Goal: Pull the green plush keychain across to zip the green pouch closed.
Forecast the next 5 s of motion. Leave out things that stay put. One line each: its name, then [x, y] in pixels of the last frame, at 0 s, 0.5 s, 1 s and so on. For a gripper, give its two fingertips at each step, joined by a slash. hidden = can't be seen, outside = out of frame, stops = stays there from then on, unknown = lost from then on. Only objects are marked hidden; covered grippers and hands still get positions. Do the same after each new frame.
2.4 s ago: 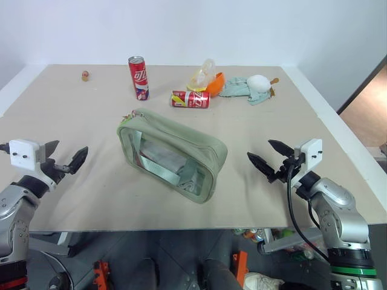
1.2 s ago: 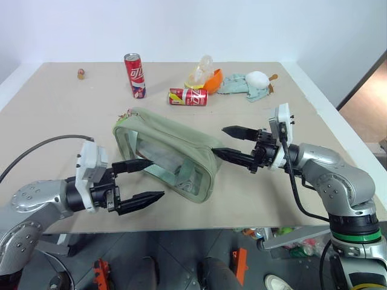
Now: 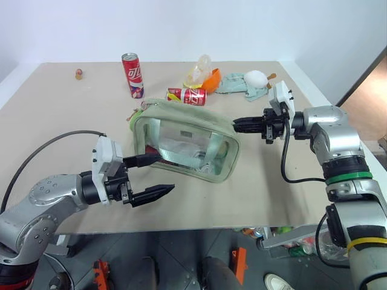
green plush keychain: [134, 119] [133, 123] [131, 124] [131, 124] [133, 130] [134, 133] [134, 132] [134, 132] [135, 129] [134, 124] [132, 115]
left gripper: [163, 157]/[175, 185] [163, 157]/[174, 185] [169, 156]/[178, 186] [169, 156]/[178, 187] [167, 155]/[177, 185] [139, 132]/[154, 155] [125, 134]/[144, 146] [121, 132]/[137, 140] [123, 132]/[138, 138] [129, 129]/[140, 135] [134, 125]/[138, 128]
right gripper: [233, 121]/[233, 127] [243, 106]/[234, 125] [234, 129]/[221, 148] [231, 141]/[219, 149] [237, 134]/[226, 141] [239, 130]/[229, 137] [239, 131]/[228, 138] [240, 133]/[229, 140] [241, 135]/[230, 142] stops

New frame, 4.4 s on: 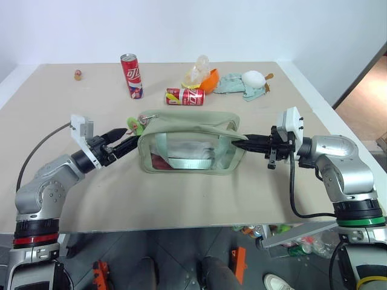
green plush keychain: [135, 126] [132, 117] [132, 111] [139, 100] [161, 121] [183, 143] [183, 141] stops
left gripper: [128, 129]/[140, 136] [134, 126]/[139, 129] [132, 122]/[135, 123] [135, 105]/[138, 110] [147, 107]/[151, 119] [160, 109]/[164, 128] [148, 127]/[157, 139] [149, 127]/[154, 131] [153, 127]/[158, 131] stops
right gripper: [241, 135]/[231, 142] [241, 135]/[231, 143] [241, 135]/[231, 143] [242, 135]/[231, 142] [241, 135]/[231, 141] [241, 134]/[230, 141] [241, 133]/[230, 140] [229, 122]/[225, 134] [208, 130]/[199, 151] [198, 133]/[186, 155] [193, 130]/[185, 141]

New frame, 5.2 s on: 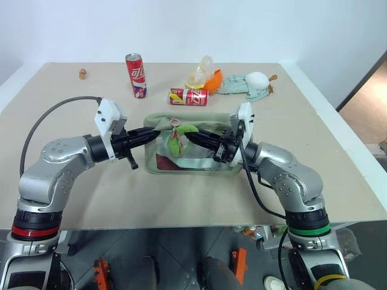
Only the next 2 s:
green pouch with clear window: [195, 144] [206, 141] [204, 141] [200, 139] [198, 138]
green plush keychain: [181, 139] [216, 104] [255, 98] hidden hidden
left gripper: [156, 127]/[161, 131] [164, 130]/[168, 134] [163, 129]/[167, 133] [160, 130]/[164, 133] [159, 130]/[163, 134]
right gripper: [191, 128]/[184, 134] [227, 88]/[220, 95] [266, 83]/[259, 88] [246, 123]/[241, 127] [236, 140]/[233, 143]

